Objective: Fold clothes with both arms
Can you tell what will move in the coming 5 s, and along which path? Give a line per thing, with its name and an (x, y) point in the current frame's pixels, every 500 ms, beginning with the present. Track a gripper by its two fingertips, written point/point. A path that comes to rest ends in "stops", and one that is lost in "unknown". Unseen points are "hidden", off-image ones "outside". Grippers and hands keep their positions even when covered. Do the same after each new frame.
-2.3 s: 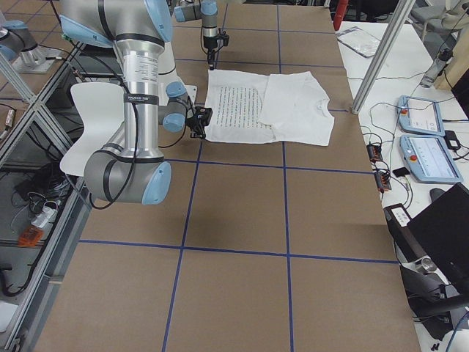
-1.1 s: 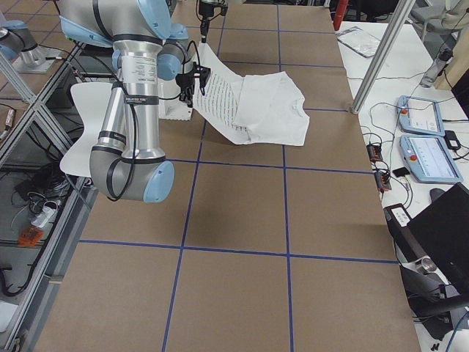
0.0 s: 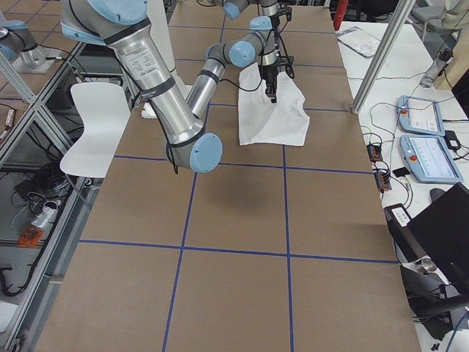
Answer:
white printed T-shirt: (270, 108) (272, 109) (274, 110) (274, 110) (274, 110) (274, 110) (274, 110) (274, 110) (274, 109) (276, 105) (282, 100)
robot's left gripper: (276, 49)/(276, 49) (288, 63)/(288, 63) (291, 67)/(291, 67) (290, 67)/(290, 68) (282, 60)/(278, 67) (260, 65)/(257, 72) (250, 72)/(247, 78) (246, 77)/(245, 79) (247, 76)/(247, 76) (260, 65)/(260, 65) (278, 57)/(277, 57)
robot's right gripper: (273, 102)/(273, 102) (287, 119)/(287, 119) (289, 128)/(289, 129) (290, 130)/(290, 133) (294, 123)/(294, 135) stops

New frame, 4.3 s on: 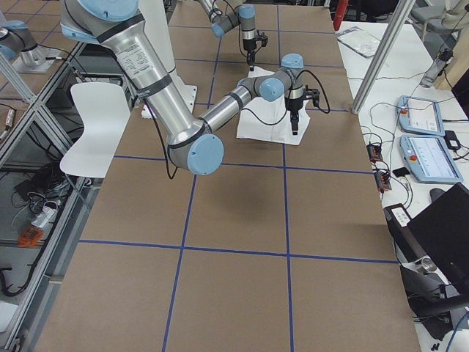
white printed T-shirt: (273, 108) (280, 102) (286, 97) (292, 91) stops
robot's left gripper: (253, 71)/(253, 71) (269, 59)/(269, 59) (287, 57)/(287, 58) (305, 58)/(305, 58) (314, 51)/(313, 54) (313, 44)/(309, 52) stops
robot's right gripper: (295, 122)/(295, 135) (294, 122)/(295, 134) (294, 121)/(294, 134) (294, 120)/(295, 132) (292, 115)/(292, 127) (288, 105)/(284, 116) (281, 105)/(273, 116) (275, 106)/(265, 115) (271, 108)/(263, 115) stops

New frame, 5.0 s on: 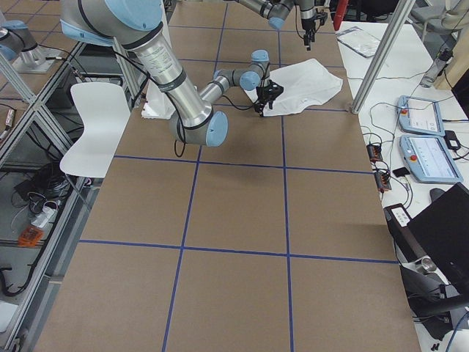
white printed T-shirt: (295, 89) (292, 90) (288, 92) (281, 95) (272, 100) stops
robot's left gripper: (312, 43)/(308, 51) (312, 43)/(308, 51) (312, 43)/(308, 51) (311, 43)/(307, 51) (311, 42)/(307, 50) (310, 42)/(306, 50) (308, 43)/(303, 50) (307, 43)/(302, 50) (307, 43)/(302, 50) (306, 43)/(301, 50) (306, 38)/(300, 44)
robot's right gripper: (271, 110)/(263, 116) (268, 112)/(268, 112) (259, 110)/(258, 110) (237, 104)/(236, 105) (231, 103)/(228, 106) (242, 97)/(235, 106) (261, 96)/(256, 106) (275, 96)/(271, 105) (281, 97)/(277, 106) (286, 96)/(283, 105) (287, 93)/(286, 102)

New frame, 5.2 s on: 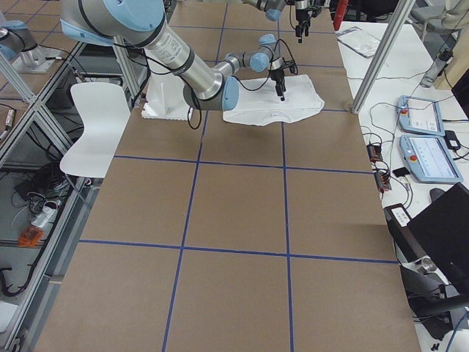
robot's right gripper: (284, 92)/(283, 100) (279, 94)/(281, 100) (281, 95)/(283, 101) (279, 96)/(281, 102) (276, 99)/(278, 105) (275, 101)/(278, 106) (276, 109)/(281, 113) (282, 114)/(287, 117) (285, 119)/(291, 124) (285, 114)/(290, 120) (277, 97)/(279, 105)

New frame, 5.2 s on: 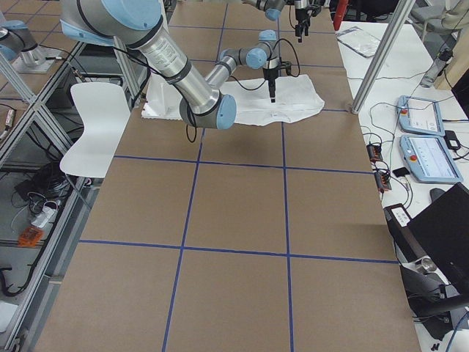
robot's right gripper: (271, 93)/(271, 102) (262, 96)/(262, 103) (261, 104)/(261, 105) (265, 110)/(265, 111) (262, 124)/(263, 125) (259, 113)/(261, 120) (250, 106)/(250, 114) (242, 104)/(242, 113) (241, 108)/(241, 115) (241, 105)/(242, 113) (243, 105)/(243, 112)

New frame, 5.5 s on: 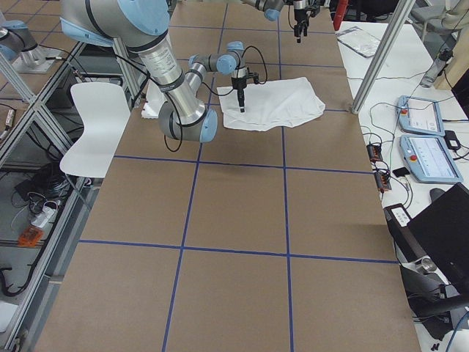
robot's left gripper: (305, 38)/(298, 44) (305, 38)/(299, 44) (305, 38)/(299, 44) (305, 37)/(299, 43) (304, 36)/(298, 42) (296, 37)/(291, 43) (284, 43)/(280, 48) (266, 56)/(264, 60) (243, 69)/(244, 74) (225, 80)/(228, 86) (221, 84)/(224, 90)
robot's right gripper: (242, 109)/(243, 113) (241, 110)/(241, 110) (237, 117)/(237, 117) (235, 122)/(235, 124) (238, 110)/(238, 118) (244, 106)/(244, 116) (248, 108)/(249, 120) stops

